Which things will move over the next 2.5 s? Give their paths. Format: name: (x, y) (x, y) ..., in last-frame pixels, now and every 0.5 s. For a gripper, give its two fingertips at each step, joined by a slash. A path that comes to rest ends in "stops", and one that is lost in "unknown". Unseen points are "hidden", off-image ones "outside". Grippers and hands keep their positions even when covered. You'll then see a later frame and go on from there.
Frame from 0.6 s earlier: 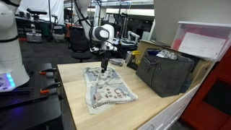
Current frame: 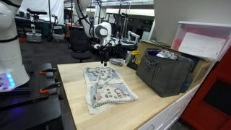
gripper: (106, 66)/(102, 63) (106, 64)/(100, 60) (105, 63)/(99, 60) (106, 58)/(100, 55) (107, 48)/(101, 45) (108, 40)/(101, 37)

